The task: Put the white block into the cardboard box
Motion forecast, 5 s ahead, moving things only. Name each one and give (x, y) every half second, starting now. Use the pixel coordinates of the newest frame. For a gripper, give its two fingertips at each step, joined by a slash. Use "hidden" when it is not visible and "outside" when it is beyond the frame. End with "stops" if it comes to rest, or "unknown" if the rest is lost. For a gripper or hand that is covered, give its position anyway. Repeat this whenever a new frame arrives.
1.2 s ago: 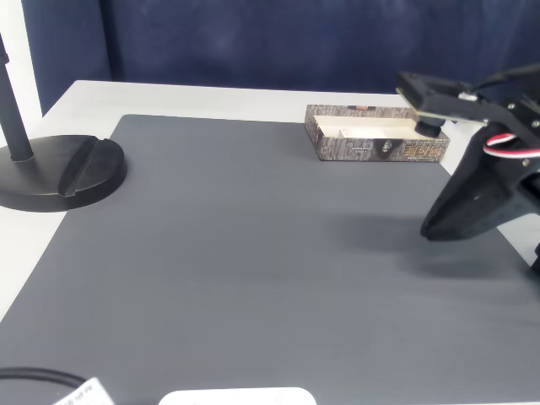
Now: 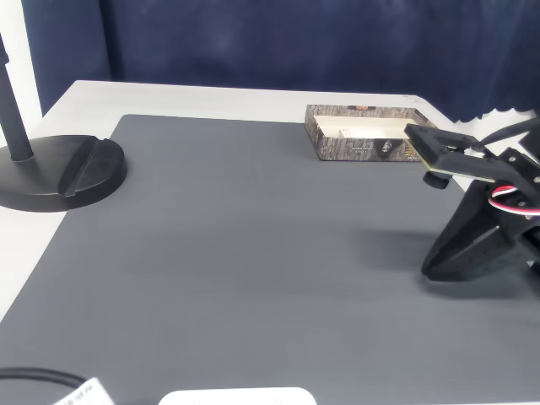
black robot gripper: (424, 271)/(430, 278) (426, 275)/(433, 282) (429, 280)/(436, 286) (430, 281)/(436, 287) (430, 282)/(437, 288) (431, 282)/(437, 288) (432, 284)/(438, 290) stops

